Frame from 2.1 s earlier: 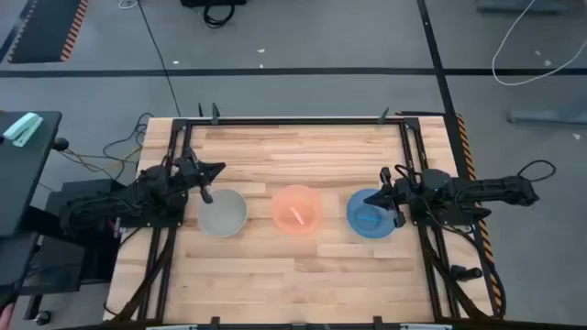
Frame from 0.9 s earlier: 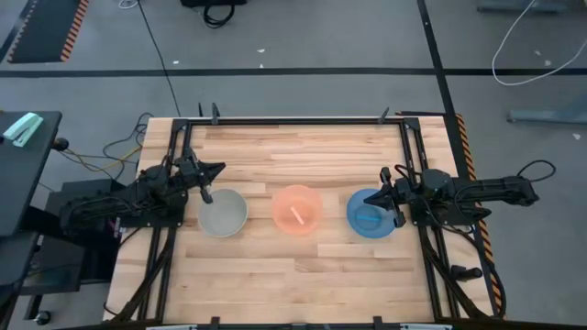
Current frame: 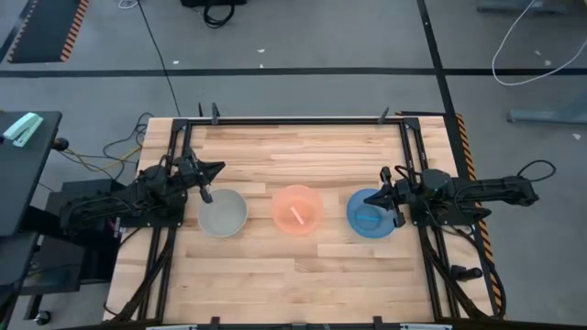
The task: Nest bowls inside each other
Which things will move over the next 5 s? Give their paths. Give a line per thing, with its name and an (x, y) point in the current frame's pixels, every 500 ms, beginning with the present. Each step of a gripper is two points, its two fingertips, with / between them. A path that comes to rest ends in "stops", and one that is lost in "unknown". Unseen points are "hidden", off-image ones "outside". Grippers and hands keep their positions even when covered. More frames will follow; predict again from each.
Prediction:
robot's right gripper: (364, 201)/(363, 200) (364, 201)/(363, 200) (364, 200)/(364, 199) (365, 197)/(365, 196) (377, 167)/(377, 167) (381, 162)/(381, 161) (378, 195)/(379, 195) (387, 196)/(390, 195) stops

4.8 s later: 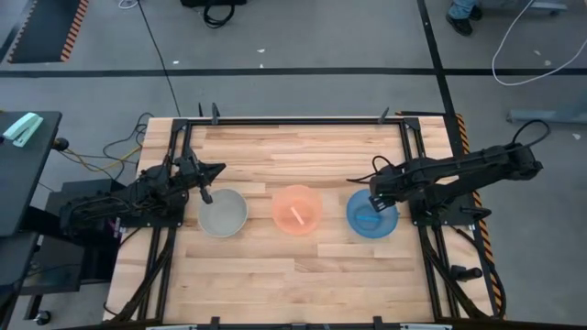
blue bowl: (371, 214) (371, 214) (370, 214) (369, 215) (365, 216) (356, 204) (333, 188) (320, 190) (311, 197) (302, 204) (300, 207)
robot's right gripper: (387, 200)/(393, 196) (386, 201)/(392, 197) (385, 207)/(388, 206) (386, 207)/(386, 207) (382, 205)/(382, 205) (374, 191)/(374, 191) (352, 170)/(352, 169) (321, 178)/(321, 178) (310, 188)/(310, 188) (311, 189)/(311, 189) (315, 192)/(315, 191)

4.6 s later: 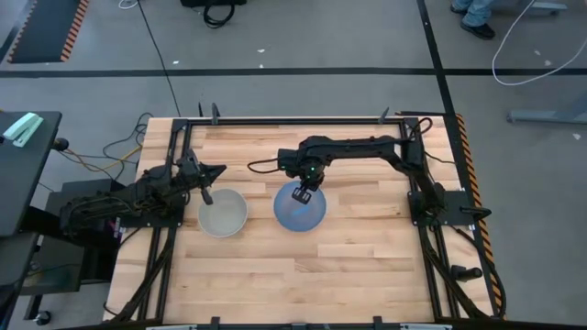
robot's right gripper: (312, 189)/(312, 189) (314, 194)/(315, 192) (312, 194)/(314, 191) (313, 191)/(315, 187) (315, 184)/(317, 182) (322, 197)/(322, 197) (322, 197)/(322, 197) (294, 206)/(294, 206) (280, 213)/(280, 213) stops

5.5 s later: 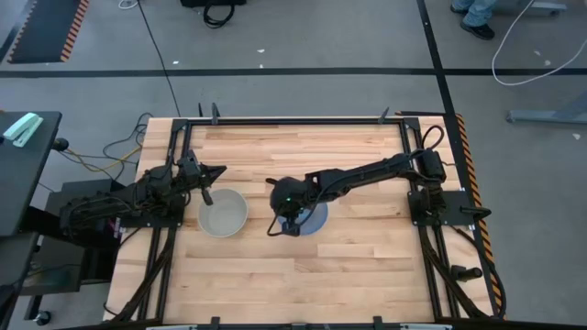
gray bowl: (223, 213) (223, 213) (223, 213) (223, 213) (223, 213) (223, 213) (223, 213) (223, 213) (222, 211) (228, 208) (235, 205)
robot's left gripper: (226, 166)/(226, 167) (226, 166)/(226, 167) (226, 166)/(226, 167) (226, 167)/(226, 168) (221, 168)/(221, 168) (225, 177)/(226, 179) (209, 186)/(212, 188) (209, 191)/(213, 195) (211, 188)/(215, 192) (217, 192)/(217, 192) (223, 188)/(223, 188)
robot's right gripper: (276, 215)/(276, 215) (276, 217)/(276, 217) (277, 210)/(277, 210) (295, 201)/(295, 201) (296, 184)/(296, 184) (312, 174)/(312, 174) (319, 176)/(320, 173) stops

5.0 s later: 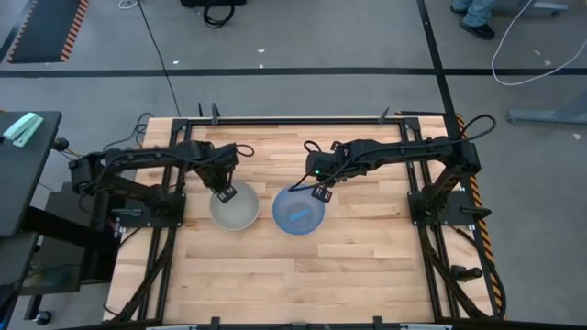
gray bowl: (235, 205) (242, 193) (253, 188) (263, 190) (271, 194) (284, 195) (292, 201) (293, 208) stops
robot's left gripper: (223, 188)/(223, 188) (229, 175)/(229, 175) (238, 171)/(238, 171) (249, 173)/(249, 173) (259, 177)/(259, 177) (273, 174)/(273, 174) (285, 182)/(285, 182) (285, 190)/(285, 190) (284, 189)/(285, 189) (283, 190)/(286, 194) (288, 173)/(291, 178)
robot's right gripper: (320, 176)/(321, 173) (323, 175)/(325, 172) (332, 164)/(333, 161) (336, 162)/(337, 159) (348, 193)/(349, 192) (336, 212)/(336, 212) (321, 219)/(321, 219) (319, 215)/(319, 215) stops

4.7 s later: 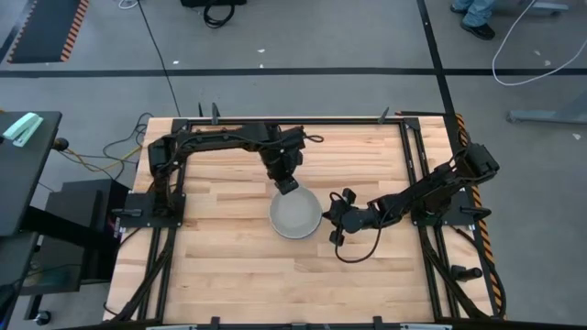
robot's left gripper: (286, 187)/(288, 191) (284, 168)/(287, 173) (274, 164)/(277, 169) (274, 164)/(277, 169) (274, 163)/(277, 168) (268, 189)/(270, 194) (271, 197)/(272, 200) (273, 197)/(273, 199) (272, 187)/(273, 189) (268, 181)/(268, 183) (260, 183)/(260, 186)
robot's right gripper: (322, 215)/(322, 215) (323, 214)/(323, 213) (326, 207)/(326, 207) (320, 210)/(320, 210) (320, 211)/(320, 211) (320, 210)/(320, 210) (320, 210)/(320, 210) (320, 210)/(320, 210) (319, 210)/(320, 209) (326, 215)/(326, 214) (343, 216)/(343, 215)

